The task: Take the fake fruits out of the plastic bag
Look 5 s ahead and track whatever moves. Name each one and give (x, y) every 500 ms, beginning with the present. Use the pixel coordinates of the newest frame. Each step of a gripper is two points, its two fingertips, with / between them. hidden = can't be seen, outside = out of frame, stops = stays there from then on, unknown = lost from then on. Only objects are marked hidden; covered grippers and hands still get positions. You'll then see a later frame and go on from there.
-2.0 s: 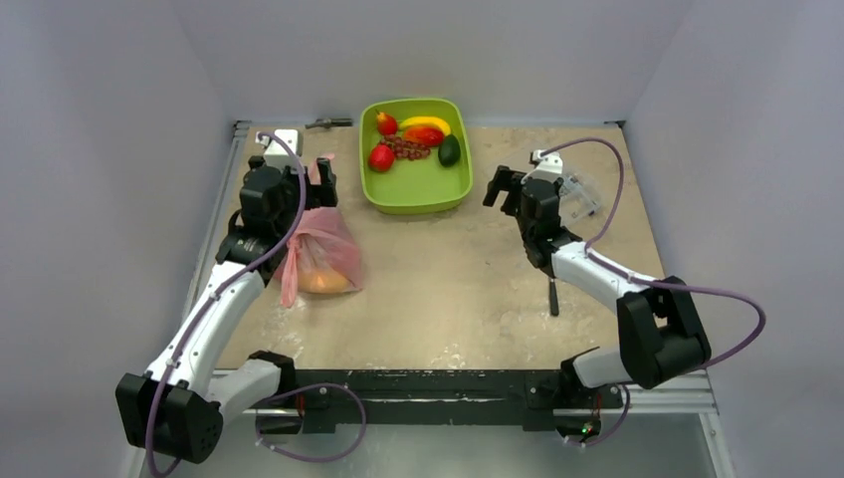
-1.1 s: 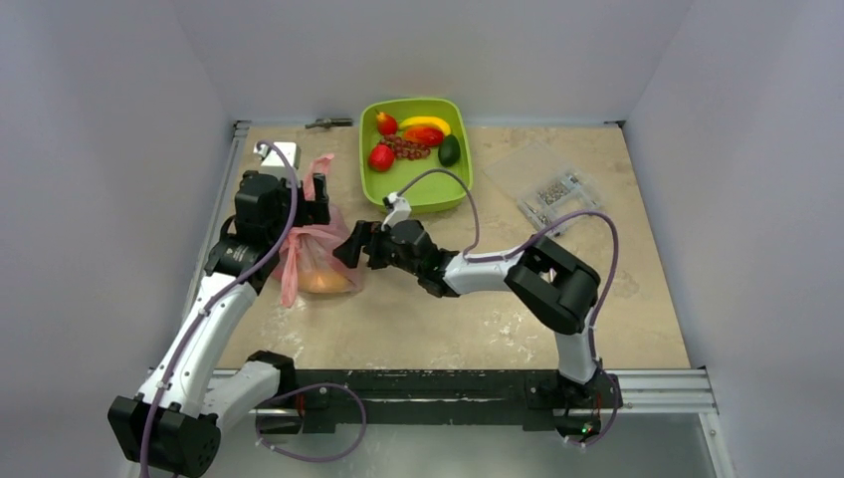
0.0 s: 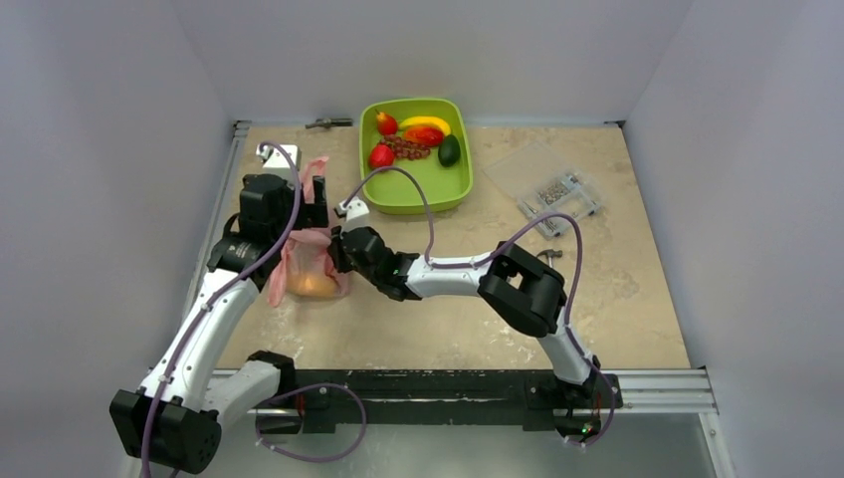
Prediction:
pink plastic bag: (311, 255) (324, 261) (330, 265) (332, 265) (334, 266) (337, 268) (335, 270) stops
yellow fake mango: (313, 284) (324, 300) (326, 309) (328, 310) (332, 311) (337, 313) (337, 314) (333, 318) stops
robot's left gripper: (281, 200)/(323, 201) (300, 224)/(340, 231) (308, 245)/(336, 251) (303, 239)/(324, 243) (311, 250)/(319, 252) (313, 246)/(313, 246) (309, 243)/(309, 243) (296, 242)/(296, 242) (285, 238)/(285, 238) (291, 237)/(291, 237) (284, 237)/(284, 237)
robot's right gripper: (328, 249)/(329, 249) (350, 277)/(350, 277) (354, 290)/(354, 290) (358, 292)/(358, 292) (363, 293)/(363, 293) (364, 284)/(368, 281) (323, 260)/(348, 239) (338, 250)/(338, 250) (360, 274)/(360, 274) (314, 257)/(329, 239) (321, 262)/(322, 261)

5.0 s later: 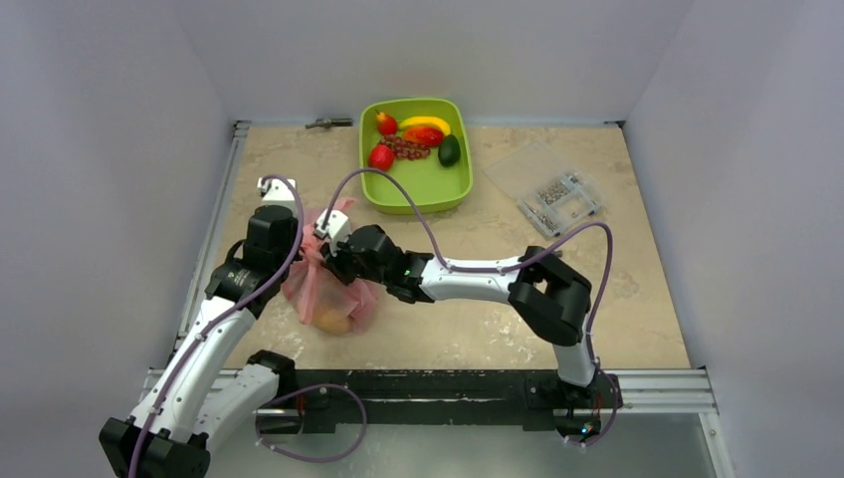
pink plastic bag: (331, 275) (341, 277) (339, 280) (336, 283) (334, 286) (333, 288) (332, 291) (336, 290) (338, 293) stops
yellow fake mango: (332, 321) (340, 329) (339, 330) (338, 331) (337, 334) (335, 337) (336, 338) (342, 338) stops
robot's left gripper: (283, 237)/(283, 237) (278, 235)/(292, 235) (314, 246)/(333, 250) (281, 241)/(281, 241) (282, 237)/(282, 237) (284, 237)/(284, 237) (283, 237)/(283, 237) (278, 237)/(278, 237) (255, 239)/(255, 239) (260, 229)/(296, 229) (293, 236)/(328, 243)
robot's right gripper: (322, 261)/(322, 261) (352, 275)/(352, 275) (337, 274)/(337, 274) (357, 277)/(357, 277) (346, 273)/(354, 266) (324, 283)/(341, 256) (297, 269)/(317, 238) (317, 264)/(317, 264) (363, 276)/(363, 276) (357, 281)/(357, 281) (358, 283)/(358, 283)

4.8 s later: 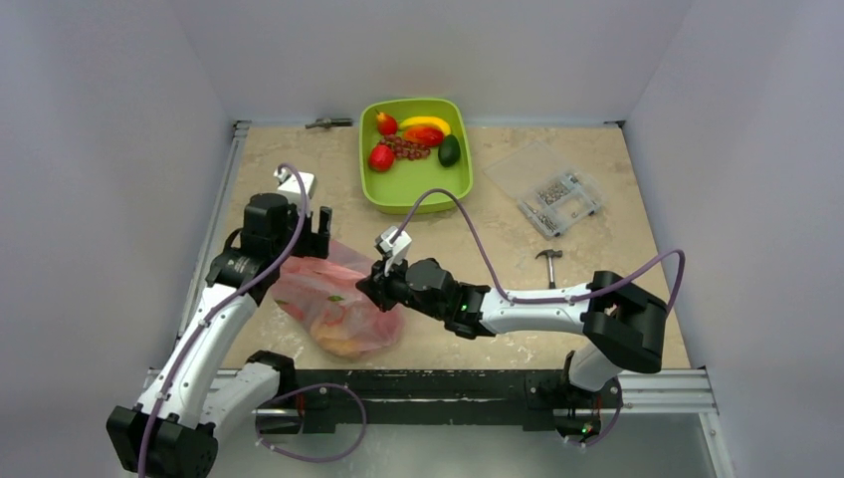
pink plastic bag: (336, 300) (344, 293) (352, 287) (350, 290) (349, 292) (347, 293) (347, 290) (346, 279) (343, 264) (351, 276) (358, 281)
yellow fake mango: (340, 343) (351, 334) (361, 325) (359, 328) (357, 330) (357, 331) (367, 337) (379, 324) (389, 299) hidden hidden
robot's left gripper: (293, 227)/(327, 234) (291, 234)/(327, 242) (278, 234)/(314, 237) (287, 244)/(318, 247) (299, 254)/(304, 255) (294, 249)/(294, 249) (253, 250)/(253, 250) (237, 263)/(237, 263) (207, 286)/(207, 286) (232, 294)/(232, 294) (260, 275)/(303, 279)
robot's right gripper: (357, 284)/(357, 284) (357, 270)/(357, 270) (374, 244)/(374, 244) (370, 257)/(370, 257) (352, 255)/(365, 238) (331, 262)/(344, 237) (386, 253)/(386, 253) (367, 238)/(367, 238) (358, 210)/(358, 210) (376, 261)/(388, 253) (351, 260)/(373, 227)

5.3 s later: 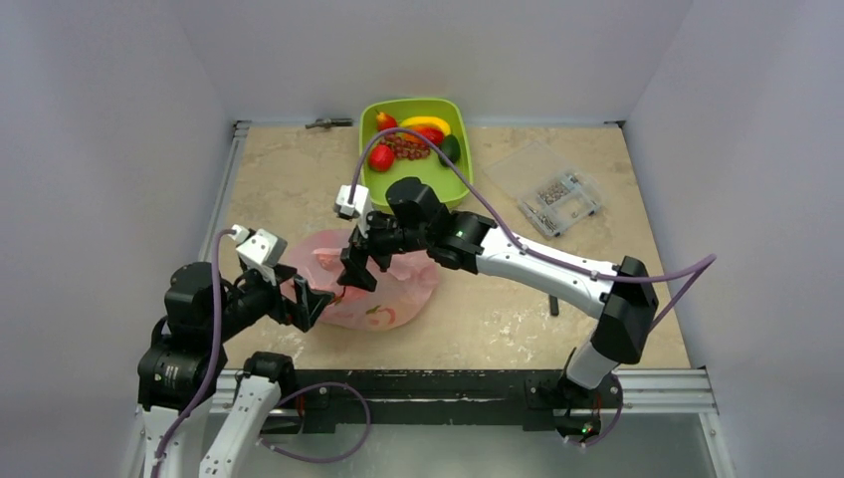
pink plastic bag: (359, 281) (363, 283) (356, 284) (334, 272) (313, 257) (315, 264) (318, 268) (322, 267) (324, 265) (321, 261) (318, 254)
yellow fake mango: hidden hidden (389, 322) (384, 299) (372, 259) (374, 263) (374, 265) (374, 269) (372, 265) (371, 252) hidden
cluster of small red-yellow fruits: (335, 294) hidden hidden hidden (302, 263) (303, 272) (302, 278) (316, 282) (326, 284) (312, 280) (311, 273)
robot's left gripper: (298, 271)/(333, 293) (298, 274)/(331, 295) (300, 265)/(300, 265) (204, 210)/(204, 210) (230, 258)/(230, 258) (258, 307)/(258, 307) (259, 308)/(259, 308) (255, 312)/(255, 312) (257, 330)/(284, 319) (275, 330)/(283, 327) (291, 326)/(291, 326)
robot's right gripper: (337, 279)/(347, 243) (339, 249)/(339, 249) (341, 241)/(341, 241) (339, 166)/(339, 166) (365, 203)/(368, 199) (367, 256)/(384, 232) (298, 298)/(301, 295) (375, 252)/(382, 250) (359, 286)/(375, 278) (336, 297)/(351, 286) (317, 210)/(329, 209)

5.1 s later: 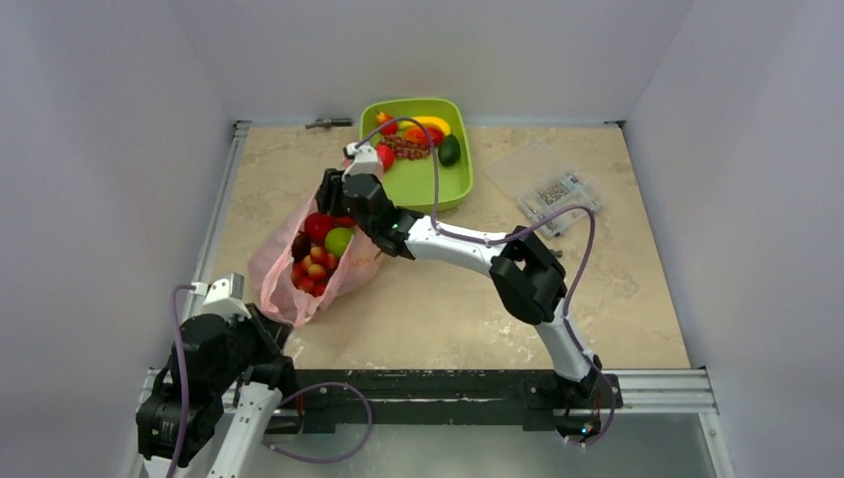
pink plastic bag: (318, 252) (324, 258) (335, 260) stops
yellow fake mango: hidden hidden (369, 242) hidden hidden hidden hidden hidden (326, 250) (354, 183) (419, 118)
robot's left gripper: (291, 326)/(291, 326) (303, 322)/(303, 322) (311, 324)/(311, 324) (312, 323)/(312, 323) (312, 323)/(312, 323) (312, 323)/(312, 323) (296, 313)/(296, 313) stops
robot's right gripper: (314, 192)/(329, 191) (343, 276)/(363, 265) (344, 262)/(361, 254) (354, 255)/(371, 251) (354, 253)/(378, 246) (359, 250)/(378, 244) (349, 247)/(369, 240) (322, 249)/(341, 241) (327, 264)/(344, 253) (355, 197)/(373, 187) (416, 134)/(437, 132)

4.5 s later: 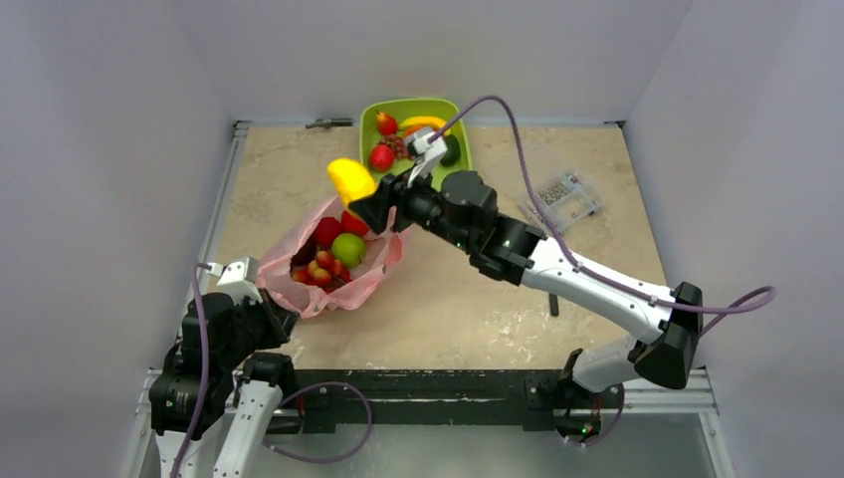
yellow fake mango: (353, 184) (419, 118) hidden (447, 185) stops
robot's right gripper: (354, 200)/(372, 190) (416, 133)/(437, 131) (438, 180)/(456, 175) (439, 183)/(460, 177) (437, 178)/(466, 170) (404, 285)/(429, 272) (347, 319)/(359, 306) (316, 270)/(331, 261) (333, 256)/(360, 243) stops

